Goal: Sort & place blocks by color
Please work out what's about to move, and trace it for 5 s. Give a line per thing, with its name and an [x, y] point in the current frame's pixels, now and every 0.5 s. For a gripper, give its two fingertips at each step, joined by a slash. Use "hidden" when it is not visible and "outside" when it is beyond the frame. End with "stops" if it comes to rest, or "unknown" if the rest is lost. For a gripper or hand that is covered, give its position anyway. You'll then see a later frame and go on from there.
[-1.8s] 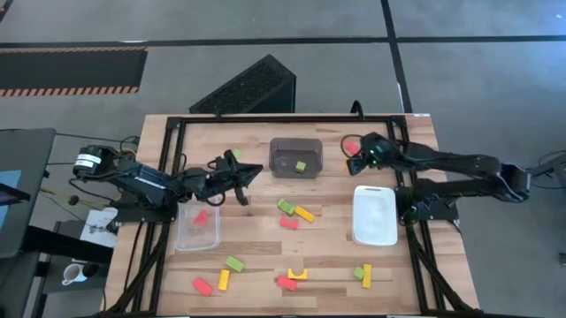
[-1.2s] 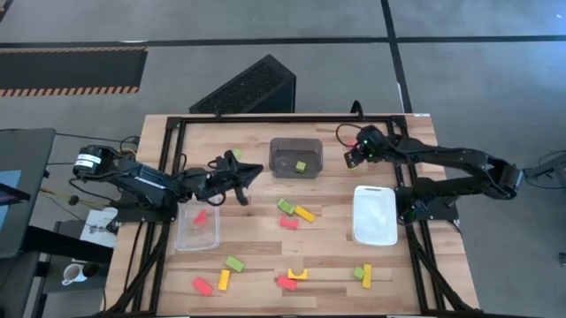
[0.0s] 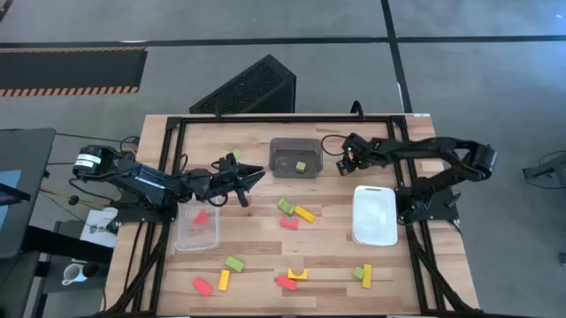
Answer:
yellow rectangular block: [353, 165] [353, 165] [360, 180] [366, 195] [373, 209] [375, 211] [374, 215] hidden [374, 216] stops
robot's right gripper: [345, 164]/[356, 160] [351, 169]/[357, 165] [350, 162]/[354, 159] [353, 197]/[355, 191] [373, 215]/[377, 209] [374, 217]/[380, 210] [372, 219]/[380, 210] [363, 212]/[369, 203] [337, 198]/[342, 188] [308, 194]/[312, 185] [290, 203]/[294, 194]

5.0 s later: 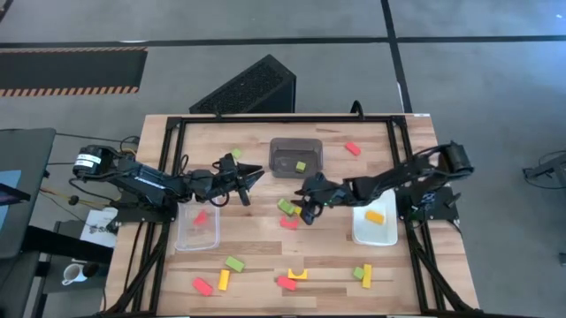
green arch block: [286, 207] [286, 207] [286, 207] [286, 207] [286, 207] [285, 206] [285, 199] [286, 182] [291, 171] [296, 161] [297, 160]
red arch block: [288, 223] [288, 223] [288, 223] [288, 223] hidden [303, 233] stops
robot's right gripper: [290, 203]/[294, 194] [284, 214]/[289, 203] [288, 215]/[292, 203] [288, 213]/[293, 201] [285, 216]/[290, 204] [286, 212]/[289, 205] [284, 204]/[287, 196] [284, 185]/[288, 177] [289, 179]/[293, 172] [297, 159]/[302, 153] [298, 158]/[303, 152]

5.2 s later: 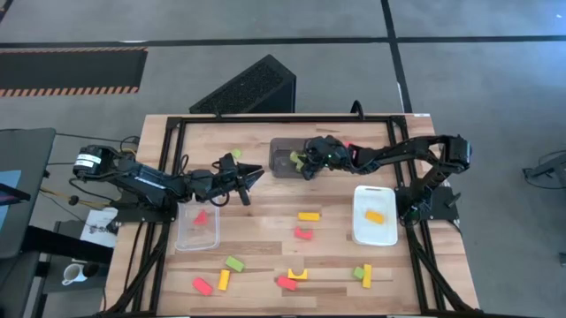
red rectangular block: [353, 148] [353, 148] hidden [353, 148] [353, 148] [353, 148] [353, 148] [353, 148] [352, 149] [342, 155] [327, 165]
robot's right gripper: [297, 157]/[303, 151] [300, 157]/[307, 149] [324, 149]/[332, 140] [342, 156]/[349, 148] [347, 152]/[355, 145] [355, 145]/[363, 139] [353, 148]/[363, 141] [350, 152]/[359, 145] [349, 158]/[357, 151] [343, 162]/[347, 158] [325, 172]/[327, 167]

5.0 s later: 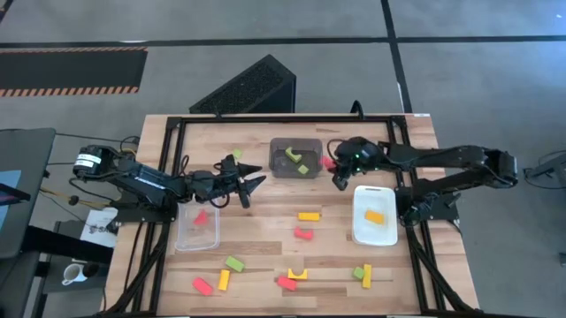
red rectangular block: [329, 163] [301, 181] [287, 188] [282, 188] [270, 186] [251, 190] [227, 201] [202, 211] [203, 221] [209, 233] [210, 234]
robot's left gripper: [262, 168]/[266, 176] [273, 172]/[277, 184] [285, 179]/[287, 192] [286, 182]/[287, 187] [281, 182]/[282, 187] [237, 180]/[240, 184] [232, 199]/[234, 204] [203, 207]/[206, 211] [200, 203]/[209, 211] [212, 182]/[221, 192] [228, 196]/[233, 202]
robot's right gripper: [326, 171]/[329, 166] [297, 193]/[297, 186] [287, 196]/[288, 190] [287, 198]/[287, 191] [290, 207]/[291, 195] [301, 214]/[301, 202] stops

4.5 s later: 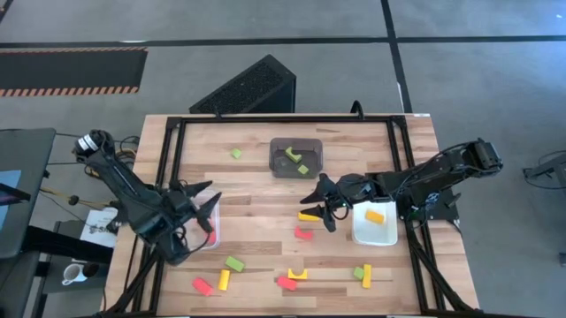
robot's left gripper: [213, 181]/[221, 191] [230, 198]/[235, 204] [256, 215]/[256, 225] [243, 184]/[244, 192] [244, 179]/[245, 187] [247, 182]/[248, 190] [247, 181]/[249, 188] [247, 180]/[248, 187] [246, 178]/[247, 186] [246, 181]/[247, 189] [249, 190]/[248, 198]
robot's right gripper: [300, 213]/[300, 204] [300, 211]/[300, 202] [301, 213]/[301, 204] [301, 213]/[301, 204] [304, 213]/[304, 204] [320, 220]/[321, 211] [340, 252]/[339, 242] [340, 268]/[339, 253] [349, 283]/[350, 269] [357, 285]/[364, 273] [362, 285]/[374, 279]

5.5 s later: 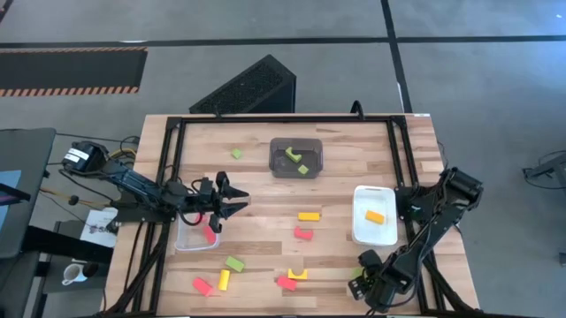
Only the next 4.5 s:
long yellow block: [367, 276] [367, 268] [366, 260] [367, 245] [368, 224] [370, 203] [366, 203] [357, 208] stops
robot's right gripper: [362, 288]/[374, 282] [368, 282]/[376, 278] [373, 273]/[378, 270] [370, 229]/[375, 226] [366, 223]/[371, 220] [369, 211]/[374, 208] [369, 211]/[378, 206] [351, 211]/[359, 204] [319, 219]/[324, 209] [310, 224]/[316, 216]

